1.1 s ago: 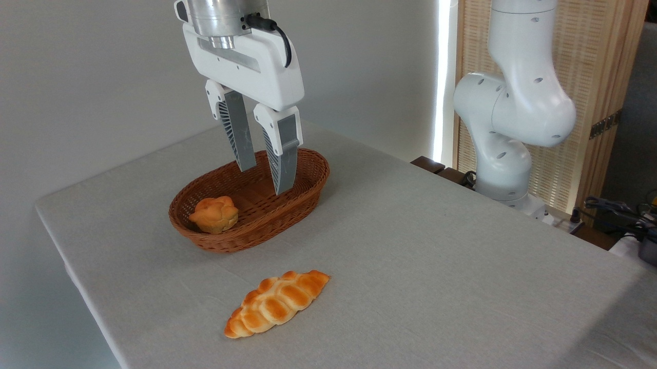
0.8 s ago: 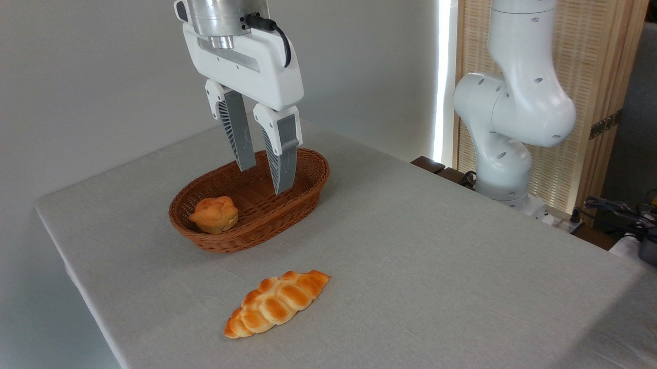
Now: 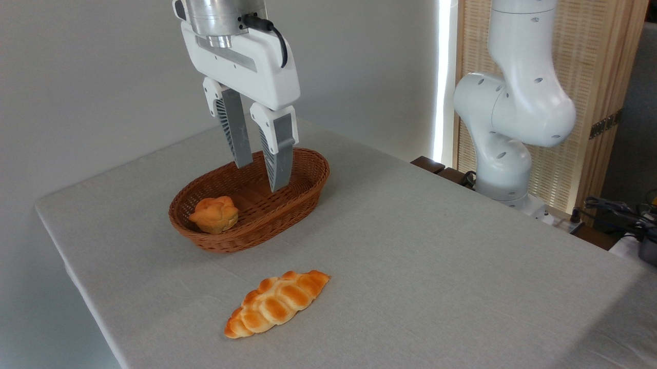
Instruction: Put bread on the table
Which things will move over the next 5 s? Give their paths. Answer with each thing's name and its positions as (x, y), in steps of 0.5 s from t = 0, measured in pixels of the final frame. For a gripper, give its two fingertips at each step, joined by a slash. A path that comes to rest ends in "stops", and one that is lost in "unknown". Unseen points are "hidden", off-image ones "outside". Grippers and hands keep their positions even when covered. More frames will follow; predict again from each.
round orange muffin bread: (215, 214) (215, 214) (215, 214) (215, 214) (215, 214) (215, 214) (215, 214) (215, 214) (215, 212) (219, 199) (259, 202)
robot gripper: (244, 165)/(279, 189) (222, 152)/(249, 178) (201, 155)/(216, 180) (201, 173)/(207, 197) (206, 191)/(210, 213) (208, 200)/(211, 222) (209, 202)/(211, 223) (209, 203)/(211, 221) (210, 208)/(212, 216) (214, 194)/(216, 201) (253, 197)/(255, 204)

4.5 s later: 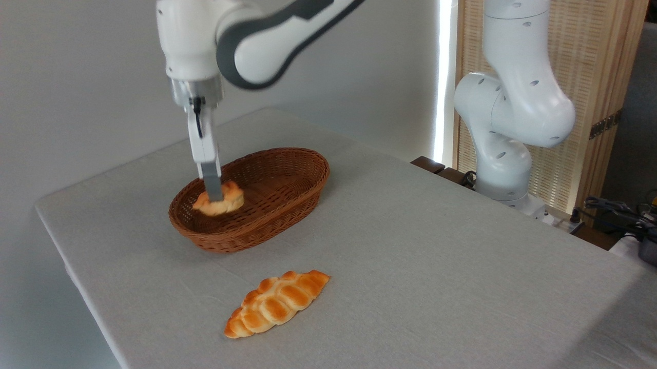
round orange muffin bread: (219, 199) (259, 202) (300, 205) (323, 220) (331, 241) (328, 250) stops
robot gripper: (214, 194)/(216, 201) (253, 197)/(255, 204) (292, 200)/(294, 208) (314, 215)/(317, 224) (322, 231)/(325, 244) (319, 222)/(324, 244) (296, 200)/(308, 224) (245, 153)/(274, 179) (234, 148)/(266, 173) (239, 154)/(271, 178) (242, 157)/(275, 181)

